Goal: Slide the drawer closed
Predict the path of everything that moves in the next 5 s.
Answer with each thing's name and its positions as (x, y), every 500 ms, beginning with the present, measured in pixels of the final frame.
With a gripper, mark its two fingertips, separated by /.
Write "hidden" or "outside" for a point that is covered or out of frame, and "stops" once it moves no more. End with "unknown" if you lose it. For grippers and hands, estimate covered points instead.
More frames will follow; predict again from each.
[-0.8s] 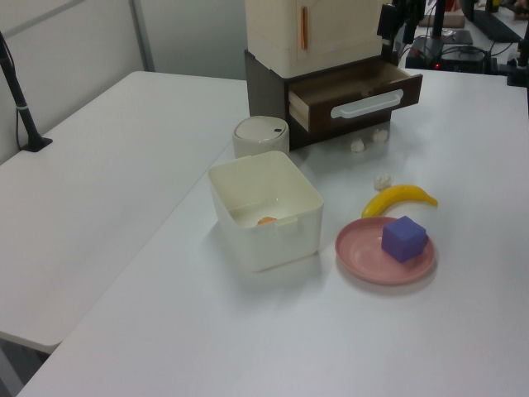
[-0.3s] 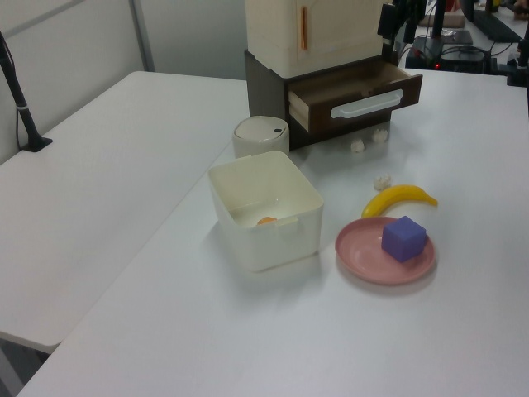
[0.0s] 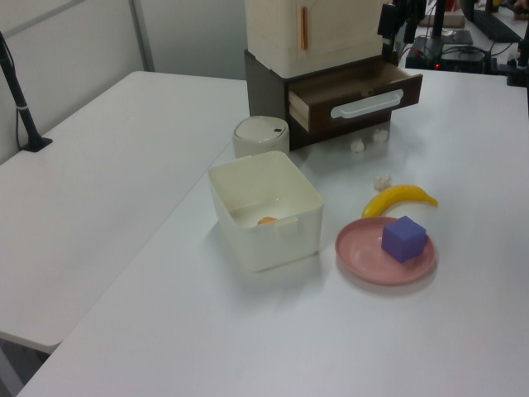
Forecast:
dark wooden drawer with white handle: (350, 93) (350, 93) (350, 93) (350, 93) (350, 93) (350, 93) (350, 93) (349, 93) (345, 90) (336, 82) (330, 77)
gripper: (408, 44)/(387, 55) (408, 44)/(387, 55) (413, 46)/(396, 59) (421, 59)/(404, 72) (427, 92)/(409, 104) (408, 111)/(398, 117) (380, 129)/(379, 129) (372, 137)/(371, 137) (369, 128)/(369, 128) (369, 107)/(368, 107) (371, 93)/(371, 93)

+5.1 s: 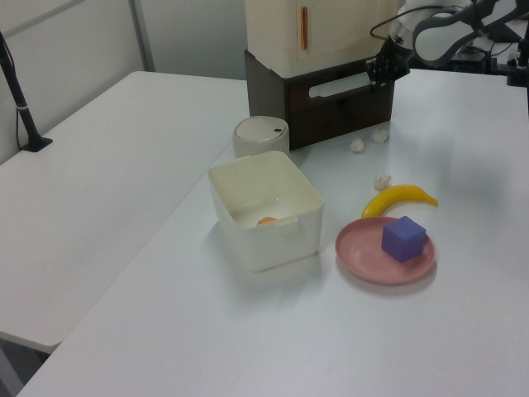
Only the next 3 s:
gripper: (373, 91)/(373, 91) (380, 101)/(380, 101) (406, 92)/(406, 92) (402, 62)/(402, 62) (392, 59)/(386, 62) (398, 50)/(382, 60) (398, 46)/(383, 58)

